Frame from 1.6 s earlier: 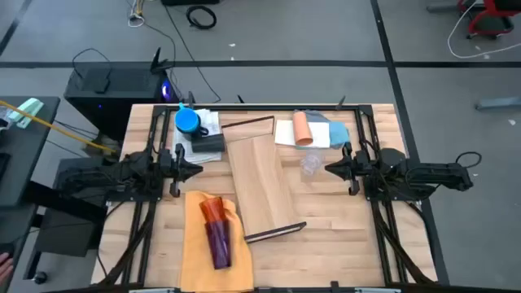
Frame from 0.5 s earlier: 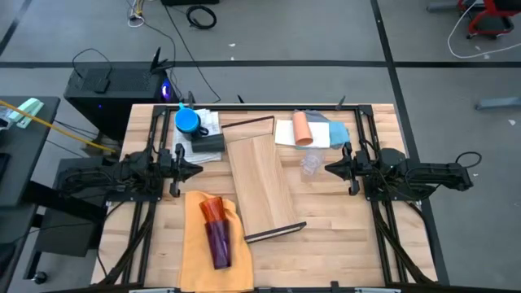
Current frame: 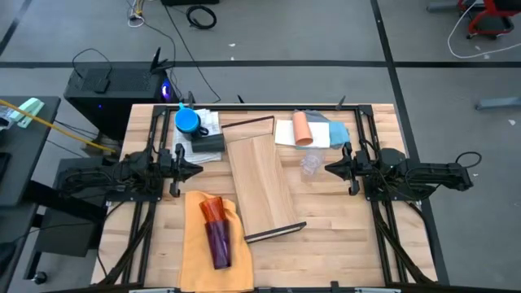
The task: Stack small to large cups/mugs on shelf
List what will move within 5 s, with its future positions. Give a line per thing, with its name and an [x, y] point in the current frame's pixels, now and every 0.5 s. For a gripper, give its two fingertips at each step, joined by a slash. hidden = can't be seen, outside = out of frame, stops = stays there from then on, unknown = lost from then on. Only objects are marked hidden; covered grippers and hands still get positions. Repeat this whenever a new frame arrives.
robot's left gripper: [203, 168]/[203, 170] [203, 169]/[203, 170] [203, 169]/[203, 170] [203, 169]/[203, 170] [203, 168]/[203, 170] [203, 169]/[203, 170] [203, 169]/[203, 170] [203, 168]/[203, 170] [203, 169]/[203, 170] [204, 159]/[204, 162] [219, 135]/[220, 142]

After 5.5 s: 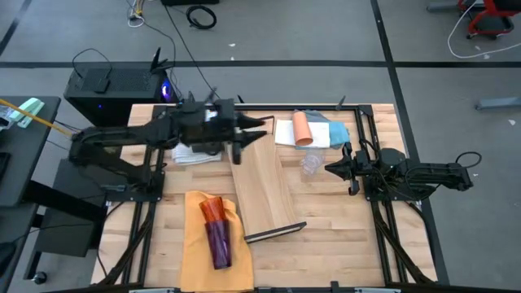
robot's left gripper: [267, 123]/[269, 132] [296, 111]/[298, 121] [296, 107]/[298, 117] [292, 86]/[295, 96] [268, 65]/[271, 73] [237, 75]/[241, 80] [245, 95]/[247, 103] [247, 97]/[249, 104] [250, 93]/[251, 101] [224, 106]/[226, 115] [212, 102]/[217, 116]
robot's right gripper: [325, 168]/[325, 166] [326, 166]/[326, 164] [347, 146]/[346, 144] [339, 127]/[338, 124] [307, 118]/[306, 116] [283, 102]/[283, 101] [289, 88]/[290, 86] [292, 90]/[292, 89] [293, 96]/[293, 94] [294, 101]/[294, 99] [294, 101]/[294, 100]

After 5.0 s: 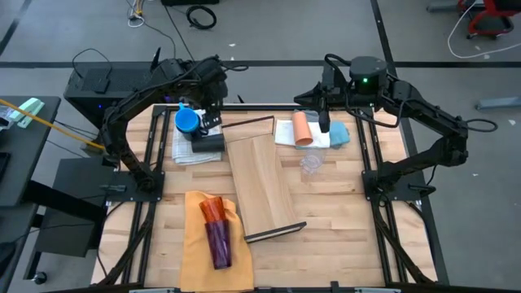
robot's left gripper: [212, 102]/[217, 116] [213, 101]/[218, 114] [203, 116]/[209, 132] [217, 114]/[222, 127] [200, 125]/[208, 140] [202, 131]/[207, 149] [200, 136]/[204, 155] [203, 133]/[208, 151] stops

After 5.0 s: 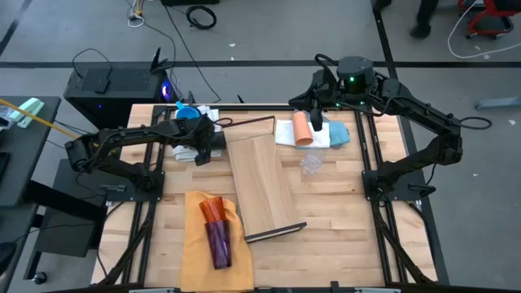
black tumbler: [210, 142] [211, 143] [212, 145] [212, 146] [213, 146] [217, 147] [226, 146] [239, 142] [251, 138] [249, 128] [225, 122]
blue plastic cup with handle: [187, 117] [187, 120] [193, 125] [192, 126] [184, 146] [179, 162] stops
robot's left gripper: [203, 136]/[208, 154] [202, 145]/[206, 163] [202, 148]/[206, 161] [202, 149]/[206, 162] [202, 148]/[207, 161] [205, 150]/[210, 163] [223, 149]/[229, 162] [247, 137]/[253, 150] [255, 137]/[261, 150] [263, 128]/[267, 142] [249, 119]/[250, 135]

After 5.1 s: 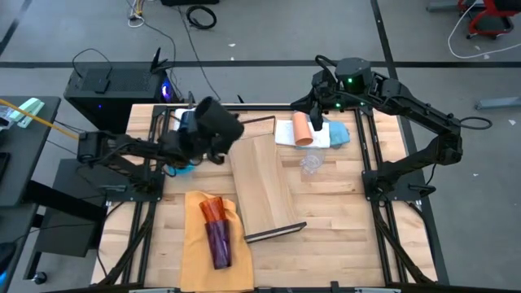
black tumbler: [220, 120] [225, 129] [230, 137] [234, 143] [235, 144] [236, 144] [237, 144] [238, 143] [242, 144] stops
robot's left gripper: [238, 116]/[238, 130] [228, 132]/[231, 143] [236, 137]/[241, 148] [244, 144]/[250, 156] [242, 147]/[249, 157] [239, 143]/[247, 153] [239, 143]/[248, 154] [239, 141]/[250, 153] [246, 144]/[256, 155] stops

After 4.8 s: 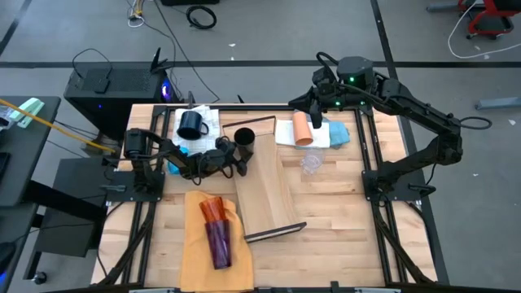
black tumbler: [244, 144] [243, 143] [242, 143] [234, 143] stops
robot's left gripper: [243, 143]/[253, 153] [241, 144]/[251, 154] [241, 145]/[251, 154] [232, 145]/[243, 154] [232, 144]/[242, 154] [232, 143]/[243, 153] [234, 145]/[243, 154] [234, 144]/[244, 154] [234, 142]/[246, 154] [232, 144]/[244, 156] [230, 146]/[241, 159]

